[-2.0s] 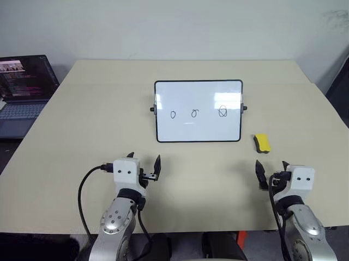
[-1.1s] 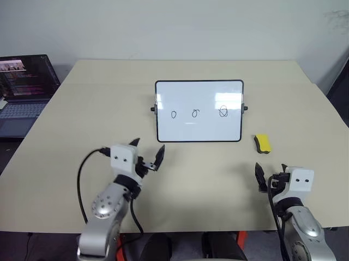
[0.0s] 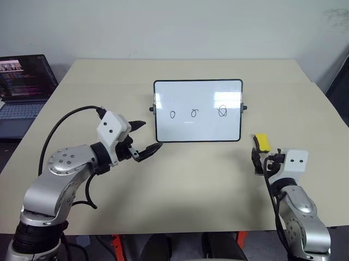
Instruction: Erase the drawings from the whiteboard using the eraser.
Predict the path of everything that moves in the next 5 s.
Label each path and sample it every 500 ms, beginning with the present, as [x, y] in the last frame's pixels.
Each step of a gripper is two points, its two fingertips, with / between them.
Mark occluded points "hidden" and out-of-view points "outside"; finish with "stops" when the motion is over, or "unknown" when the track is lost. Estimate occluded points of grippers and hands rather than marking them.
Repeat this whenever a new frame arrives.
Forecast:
yellow and black eraser: [262, 143] [262, 143] [262, 143] [262, 143] [262, 143] [262, 143] [262, 143] [262, 142] [261, 142] [260, 135] [257, 123]
left gripper: [146, 123]/[162, 143] [149, 117]/[166, 138] [151, 113]/[168, 134] [152, 112]/[168, 134] [152, 114]/[168, 136] [153, 116]/[168, 138] [157, 118]/[171, 142] [158, 118]/[171, 143] [158, 119]/[171, 144] [158, 117]/[171, 143] [157, 116]/[171, 141]
right gripper: [254, 147]/[278, 148] [255, 147]/[280, 147] [255, 146]/[281, 146] [253, 141]/[277, 140] [253, 139]/[276, 139] [252, 138]/[275, 138] [252, 138]/[274, 138] [253, 138]/[272, 138] [254, 139]/[269, 138] [253, 133]/[267, 132] [250, 121]/[264, 120]

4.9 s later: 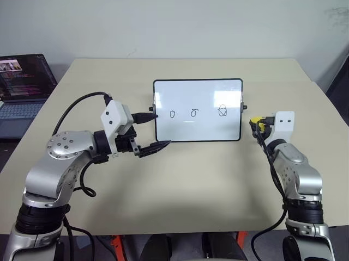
yellow and black eraser: [258, 126] [249, 107] [241, 101] [240, 101] [234, 98] [228, 94] [223, 107] [228, 124] [229, 108] [225, 103] [228, 116]
left gripper: [158, 116]/[171, 141] [157, 115]/[170, 141] [150, 117]/[164, 141] [145, 120]/[160, 145] [138, 117]/[154, 142] [138, 113]/[154, 138] [138, 109]/[155, 135] stops
right gripper: [251, 123]/[265, 122] [243, 107]/[256, 105] [235, 102]/[248, 99] [233, 101]/[246, 98] [228, 98]/[241, 95] [221, 95]/[234, 91] [217, 108]/[230, 105] [222, 125]/[234, 121] [222, 109]/[236, 105] [218, 104]/[231, 101] [222, 118]/[235, 114]

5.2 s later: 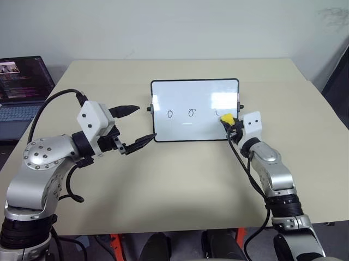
yellow and black eraser: [230, 122] [235, 114] [210, 111] [213, 109] [221, 117] [227, 127] [223, 117] [210, 108] [198, 103] [197, 99] [198, 98]
left gripper: [140, 108]/[156, 134] [139, 106]/[156, 133] [140, 105]/[157, 132] [140, 106]/[157, 133] [140, 104]/[156, 130] [139, 103]/[156, 130] [139, 105]/[155, 131] [135, 112]/[151, 137] [129, 115]/[147, 140] [129, 112]/[146, 137] [130, 111]/[147, 136]
right gripper: [224, 123]/[236, 119] [228, 116]/[242, 111] [204, 113]/[216, 108] [207, 112]/[219, 106] [215, 120]/[227, 114] [221, 130]/[233, 124] [216, 119]/[229, 114] [204, 110]/[217, 105] [192, 105]/[204, 100] [191, 101]/[203, 95] [192, 101]/[204, 95]

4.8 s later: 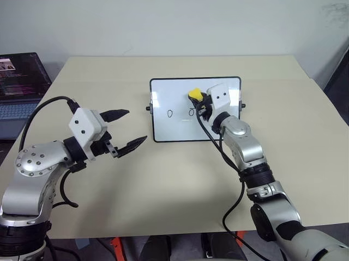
yellow and black eraser: [197, 97] [198, 99] [199, 101] [205, 122] [199, 118] [189, 112] [189, 114] [202, 123] [201, 117] [189, 107] [193, 110]
left gripper: [129, 111]/[147, 136] [130, 110]/[148, 135] [131, 109]/[149, 134] [131, 110]/[149, 134] [132, 109]/[149, 134] [132, 109]/[150, 134] [133, 108]/[150, 133] [134, 106]/[151, 131] stops
right gripper: [191, 100]/[203, 94] [192, 102]/[204, 96] [193, 104]/[205, 98] [199, 126]/[210, 119] [194, 122]/[205, 115] [184, 115]/[194, 108] [185, 118]/[194, 110] [198, 127]/[207, 119] [197, 121]/[207, 113] [184, 111]/[194, 103] [189, 114]/[199, 106]

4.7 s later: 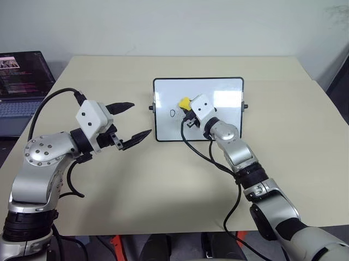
yellow and black eraser: [187, 105] [197, 113] [208, 121] [201, 115] [193, 106] [189, 100] [190, 99] [185, 97] [177, 100] [178, 113] [176, 114]
left gripper: [135, 104]/[152, 130] [135, 104]/[152, 129] [136, 103]/[153, 128] [132, 110]/[151, 133] [123, 121]/[143, 141] [127, 120]/[146, 139] [131, 118]/[149, 137] stops
right gripper: [183, 109]/[193, 102] [193, 117]/[203, 109] [203, 125]/[213, 117] [196, 119]/[207, 111] [188, 109]/[199, 102] [184, 104]/[194, 96] [185, 103]/[195, 95] [180, 101]/[190, 94] [173, 104]/[183, 96] [174, 117]/[183, 109] [173, 118]/[181, 110]

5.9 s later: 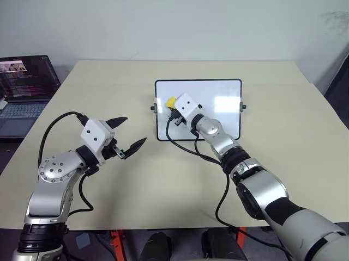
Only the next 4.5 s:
yellow and black eraser: [174, 104] [177, 107] [178, 109] [179, 112] [185, 114] [206, 115] [225, 118] [249, 120] [260, 133] [267, 141]
left gripper: [128, 118]/[146, 138] [128, 116]/[147, 136] [128, 116]/[147, 136] [128, 116]/[147, 136] [129, 115]/[148, 135] [134, 114]/[152, 134] [143, 116]/[160, 137] [163, 125]/[177, 147] [173, 129]/[184, 153] [178, 136]/[188, 160]
right gripper: [170, 108]/[179, 101] [173, 110]/[181, 103] [174, 113]/[183, 105] [175, 116]/[184, 108] [181, 118]/[190, 110] [201, 119]/[212, 111] [220, 122]/[230, 114] [243, 123]/[255, 116] [253, 134]/[266, 129] [260, 140]/[274, 138]

